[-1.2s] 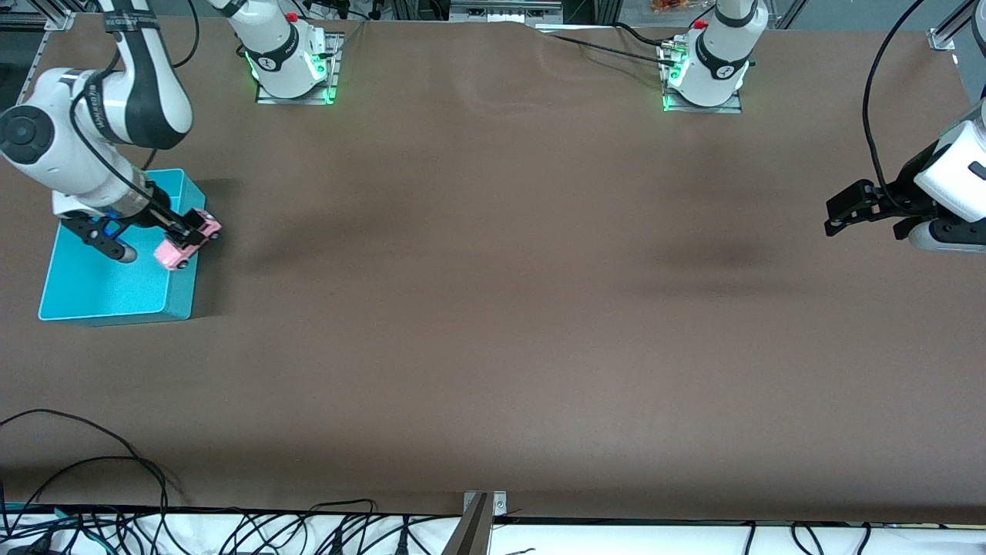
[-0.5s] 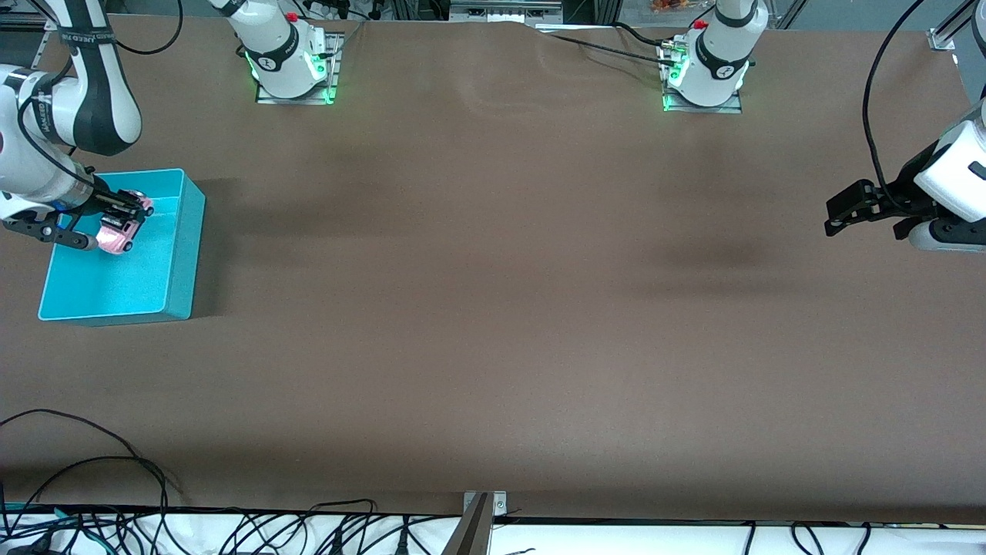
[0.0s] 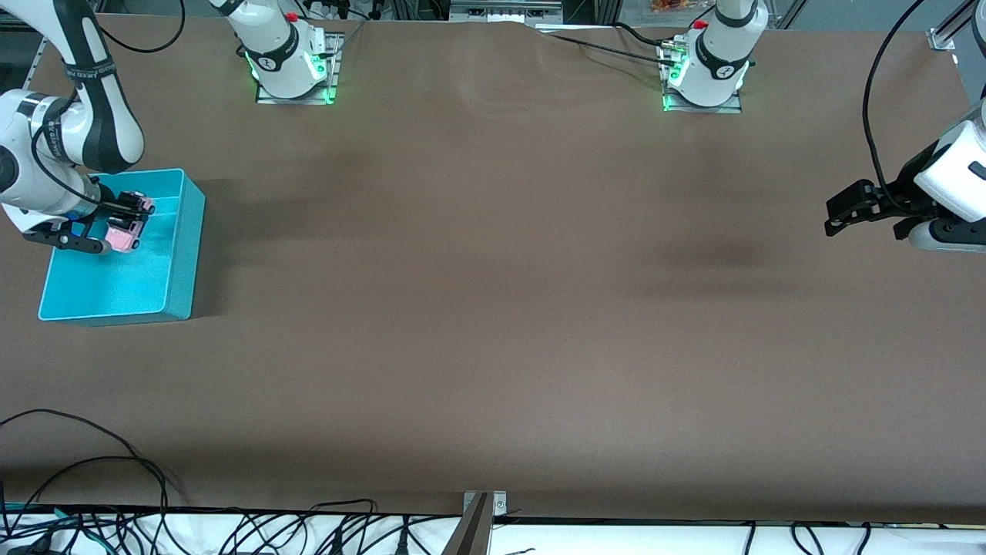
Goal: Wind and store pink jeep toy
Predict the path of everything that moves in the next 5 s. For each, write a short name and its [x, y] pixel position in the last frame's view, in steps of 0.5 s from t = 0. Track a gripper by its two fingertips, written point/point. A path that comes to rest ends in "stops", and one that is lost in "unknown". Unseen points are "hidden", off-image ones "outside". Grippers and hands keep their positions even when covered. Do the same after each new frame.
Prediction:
left gripper: [145, 219]/[148, 205] [146, 220]/[151, 207] [153, 226]/[155, 213] [157, 233]/[158, 220] [157, 239]/[158, 223] [149, 241]/[152, 221] [166, 238]/[172, 224] [194, 229]/[197, 214] [178, 217]/[179, 200] [155, 203]/[155, 186] [116, 194]/[114, 179]

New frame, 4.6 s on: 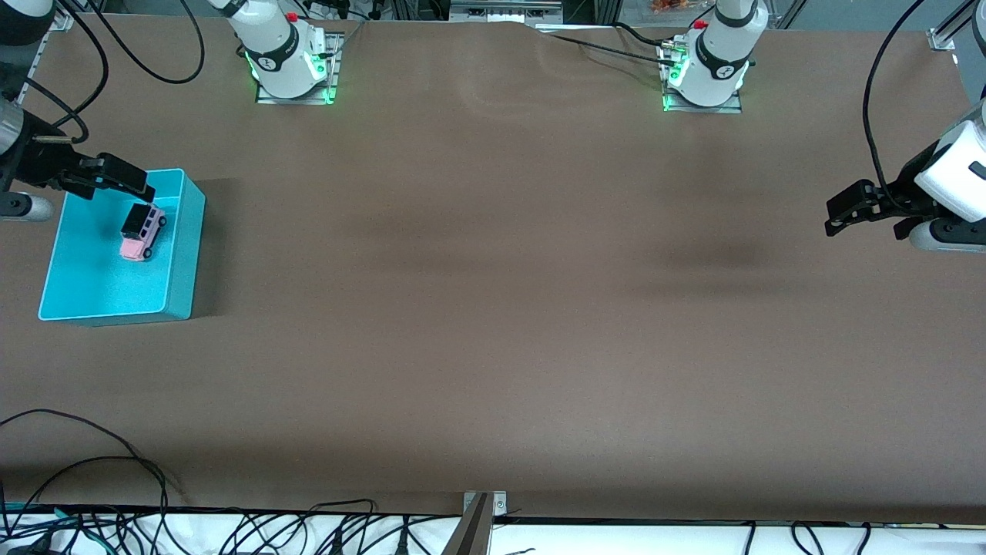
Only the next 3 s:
left gripper: [151, 200]/[151, 183] [106, 193]/[105, 177] [99, 193]/[97, 177] [99, 197]/[98, 181] stops

